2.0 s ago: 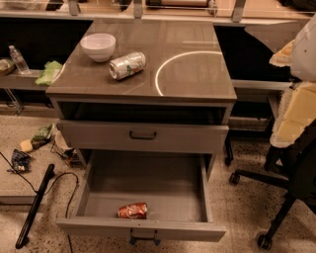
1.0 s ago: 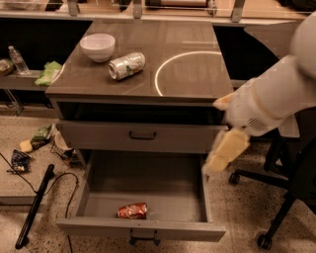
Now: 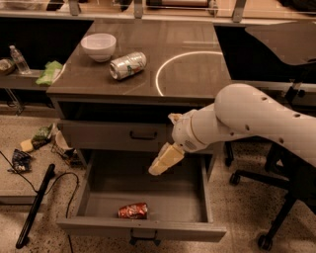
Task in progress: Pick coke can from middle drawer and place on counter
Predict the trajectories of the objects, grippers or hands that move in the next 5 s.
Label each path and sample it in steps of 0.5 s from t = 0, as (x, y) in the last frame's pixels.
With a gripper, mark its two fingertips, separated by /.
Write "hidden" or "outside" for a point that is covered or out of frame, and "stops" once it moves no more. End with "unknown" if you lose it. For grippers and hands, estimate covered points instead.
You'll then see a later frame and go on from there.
robot gripper with yellow fingers: (152, 172)/(169, 116) (151, 180)/(168, 127) (153, 192)/(167, 143) (152, 202)/(163, 157) (148, 206)/(157, 162) (143, 205)/(152, 163) (139, 205)/(145, 166) (134, 205)/(136, 173) (132, 209)/(133, 174) (132, 213)/(134, 173) (134, 214)/(136, 176)

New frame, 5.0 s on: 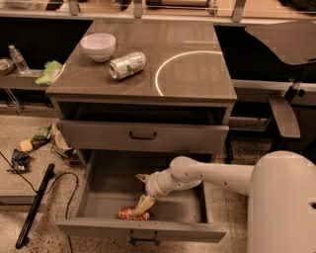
red coke can: (134, 214) (133, 214) (133, 214) (132, 212) (131, 211) (130, 210) (129, 210) (128, 211) (127, 207) (126, 207) (122, 209)
robot gripper with yellow fingers: (134, 214)/(136, 176) (134, 218)/(136, 179) (133, 220)/(134, 181) (130, 218)/(131, 187) (127, 216)/(128, 193) (125, 215)/(126, 198) (124, 216)/(125, 199) (124, 217)/(124, 200) (123, 213)/(124, 196) (122, 215)/(127, 192) (117, 219)/(125, 195)

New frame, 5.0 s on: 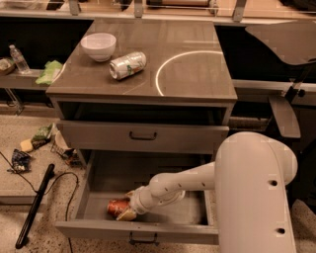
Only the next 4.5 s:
red coke can: (122, 209) (121, 209) (129, 200) (140, 189) (147, 184) (157, 175) (174, 161) (172, 164) (165, 173) (159, 178)
robot gripper with yellow fingers: (117, 219)/(125, 195) (116, 219)/(125, 195) (124, 209)/(131, 188) (135, 199)/(141, 179) (143, 193)/(149, 173) (153, 183)/(159, 163) (171, 166)/(177, 147) (171, 160)/(176, 145) (170, 147)/(173, 138) (170, 138)/(171, 133)

